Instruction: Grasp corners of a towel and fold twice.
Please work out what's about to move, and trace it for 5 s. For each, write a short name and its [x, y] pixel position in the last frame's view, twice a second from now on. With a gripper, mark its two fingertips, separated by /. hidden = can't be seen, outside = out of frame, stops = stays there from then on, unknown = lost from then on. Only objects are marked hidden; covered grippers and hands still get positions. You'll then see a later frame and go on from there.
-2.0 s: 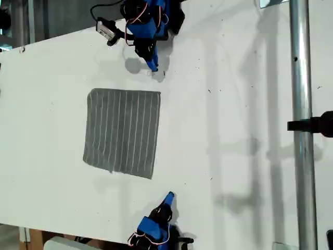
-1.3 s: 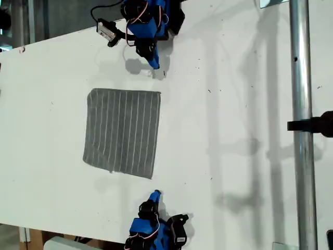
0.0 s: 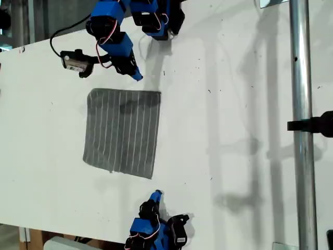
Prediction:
robot's left gripper: [159, 192]/[159, 192] [161, 192]/[161, 192] [161, 192]/[161, 192] [161, 192]/[161, 192] [161, 192]/[161, 192] [152, 194]/[152, 194] [130, 184]/[130, 184] [125, 176]/[132, 166] [137, 171]/[143, 161] [144, 172]/[149, 163] [143, 168]/[143, 168]
robot's right gripper: [137, 81]/[137, 81] [134, 90]/[127, 78] [148, 93]/[137, 82] [149, 96]/[140, 87] [147, 99]/[147, 99] [148, 100]/[147, 100] [148, 101]/[148, 101] [148, 101]/[148, 101] [148, 101]/[148, 101] stops

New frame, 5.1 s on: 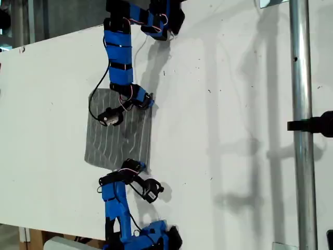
gray striped towel: [119, 131] [142, 128] [138, 126] [122, 124] [126, 124] stops
robot's left gripper: [143, 168]/[143, 168] [162, 172]/[162, 172] [139, 164]/[139, 164] [98, 157]/[99, 157] [117, 158]/[117, 157] [124, 158]/[125, 156] [120, 177]/[123, 169] [135, 193]/[135, 192] [158, 187]/[158, 187] stops
robot's right gripper: [152, 99]/[152, 99] [175, 98]/[175, 98] [149, 94]/[149, 94] [107, 84]/[107, 84] [128, 89]/[128, 89] [140, 92]/[140, 92] [134, 80]/[130, 67] [147, 64]/[149, 51] [148, 63]/[153, 47] [130, 65]/[136, 48] [132, 86]/[135, 70]

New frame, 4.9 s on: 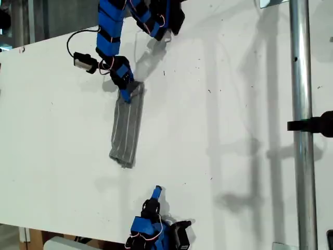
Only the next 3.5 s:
gray striped towel: [127, 124] [127, 124] [133, 108] [135, 108] [138, 108] [141, 108] stops
robot's right gripper: [131, 82]/[134, 66] [133, 93]/[135, 85] [137, 78]/[137, 77] [134, 77]/[135, 76] [139, 107]/[139, 102] [116, 108]/[118, 103] [119, 80]/[119, 80] [147, 65]/[149, 62]

